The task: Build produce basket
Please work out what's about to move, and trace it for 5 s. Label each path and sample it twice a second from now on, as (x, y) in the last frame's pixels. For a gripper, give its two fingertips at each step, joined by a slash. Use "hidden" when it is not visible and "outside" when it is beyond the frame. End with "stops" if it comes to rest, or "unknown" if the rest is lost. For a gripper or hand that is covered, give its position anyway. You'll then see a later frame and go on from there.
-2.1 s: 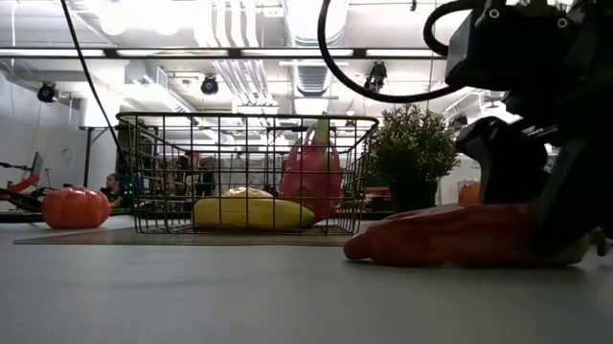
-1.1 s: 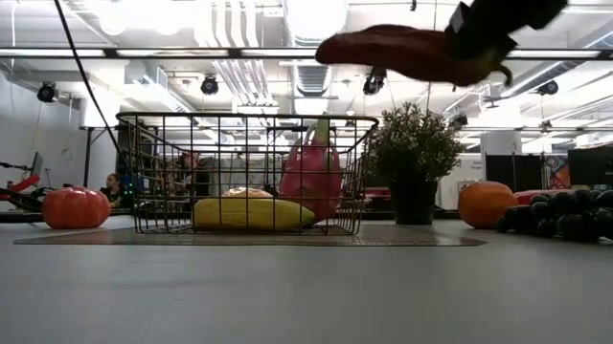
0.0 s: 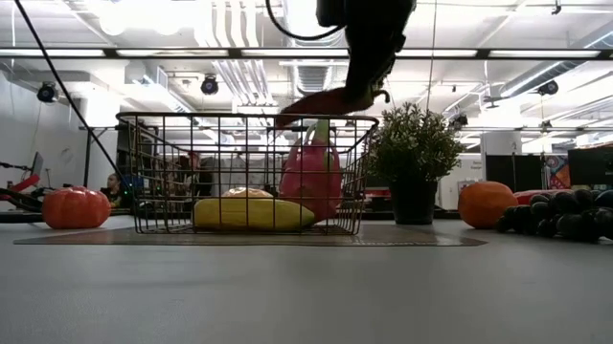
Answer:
red chili pepper: (328, 106) (333, 117) (341, 179) stops
orange: (488, 204) (488, 204) (488, 204) (488, 204) (488, 204) (488, 204) (488, 204) (488, 204) (486, 205) (486, 205) (469, 166)
robot's right gripper: (348, 103)/(349, 105) (355, 113)/(355, 116) (355, 112)/(354, 116) (366, 73)/(370, 83) (419, 87)/(436, 83) (453, 116)/(478, 106) (461, 173)/(497, 165) (457, 193)/(494, 183) (456, 200)/(491, 189) (460, 198)/(488, 190) (448, 158)/(473, 157)

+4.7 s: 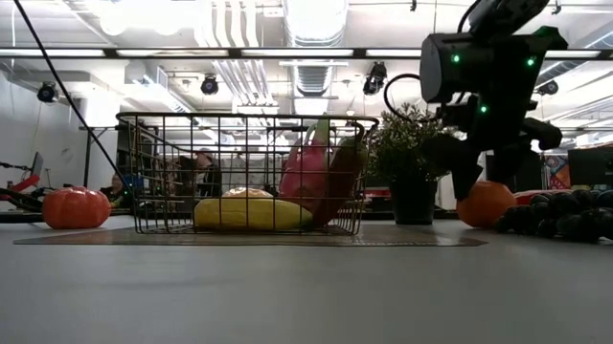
orange: (487, 204) (458, 140) (425, 94) (391, 49) (365, 13) (365, 13) (360, 23) (312, 66) (252, 117) (215, 161) (214, 166)
robot's left gripper: outside outside outside outside outside (348, 5)/outside (347, 10)/outside (293, 78)/(317, 74) (217, 111)/(242, 110) (205, 147)/(232, 152) (202, 152)/(232, 159)
robot's right gripper: (460, 195)/(488, 188) (436, 118)/(460, 127) (380, 18)/(390, 57) outside/(370, 20) outside/(370, 19) outside/(369, 19) outside/(371, 28) outside/(380, 20) outside/(381, 24) stops

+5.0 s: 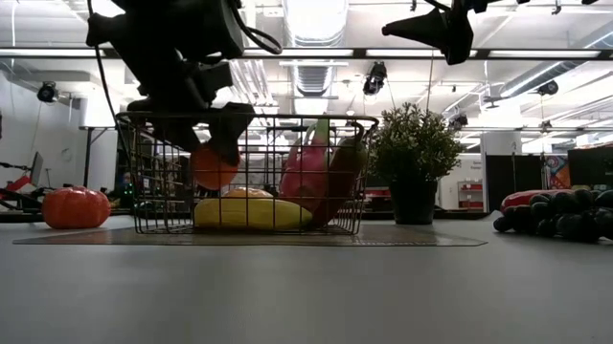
orange: (214, 166) (202, 198) stops
bunch of dark grapes: (563, 214) (563, 214) (563, 214) (563, 214) (563, 214) (563, 214) (559, 214) (556, 213) (554, 211) (536, 199) (486, 156)
robot's left gripper: (202, 152)/(232, 159) (201, 152)/(232, 159) (226, 115)/(253, 121) (263, 46)/(283, 42) (262, 14)/(278, 7) (253, 15)/(270, 14) (252, 16)/(268, 16) (251, 17)/(267, 18) (238, 25)/(255, 28) (220, 25)/(237, 20) (215, 22)/(233, 13)
robot's right gripper: outside/(382, 26) outside/(382, 27) outside/(382, 28) outside/(411, 59) (476, 86)/(501, 133) (519, 145)/(559, 166) (546, 206)/(585, 202) (552, 221)/(576, 216) (553, 217)/(566, 215) (520, 177)/(525, 178) (483, 126)/(484, 127)

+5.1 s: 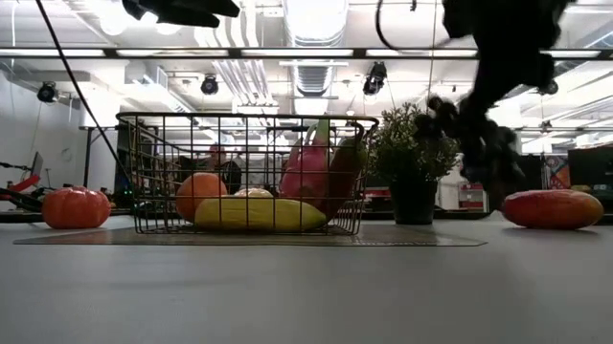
bunch of dark grapes: (474, 146) (397, 17) (346, 56) (295, 94) (264, 124) (262, 142) (251, 171) (248, 178) stops
robot's left gripper: (215, 20)/(233, 11) (212, 0)/outside outside outside outside outside stops
robot's right gripper: (473, 109)/(474, 110) outside outside (292, 69)/(294, 70) (260, 100)/(262, 100) (265, 119)/(271, 119) (259, 117)/(275, 118) (270, 97)/(284, 99) (318, 51)/(328, 63) (403, 57)/(413, 65) (471, 95)/(483, 92)

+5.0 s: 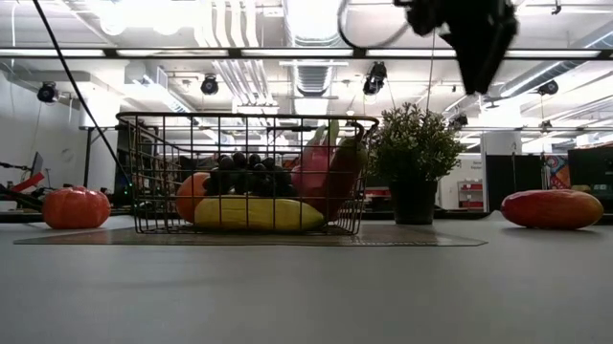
red-yellow mango: (552, 209) (552, 209) (552, 209) (551, 209) (549, 208) (532, 179) (483, 95) (432, 57) (384, 35) (354, 21) (355, 21)
robot's right gripper: (471, 95)/(483, 92) (514, 157)/(528, 143) (538, 197)/(551, 178) (537, 214)/(552, 196) (541, 212)/(552, 201) (519, 181)/(531, 179) (481, 83)/(480, 104) (390, 9)/(386, 30) outside/(348, 19) stops

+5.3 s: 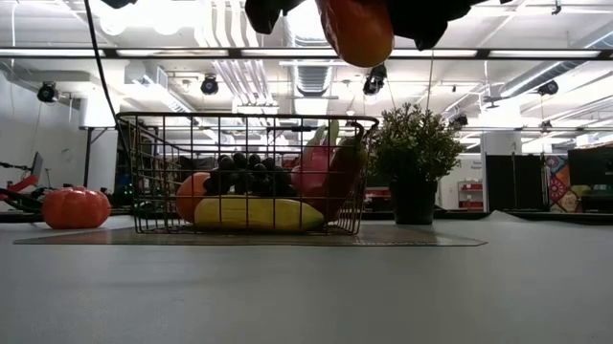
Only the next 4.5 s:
red-yellow mango: (355, 21) (348, 25) (265, 64) (233, 94) (201, 124) (192, 143) (178, 190) stops
robot's left gripper: outside outside (273, 36)/(285, 19) (238, 59)/(251, 48) (213, 92)/(228, 84) (203, 112)/(220, 103) (200, 113)/(222, 104) (238, 58)/(254, 43) (251, 34)/(266, 17) (252, 34)/(265, 19)
robot's right gripper: outside/(348, 22) outside/(351, 24) outside/(375, 28) outside/(377, 34) outside/(378, 36) outside/(378, 37) outside/(379, 38) outside/(405, 48) (559, 56)/(575, 92) outside

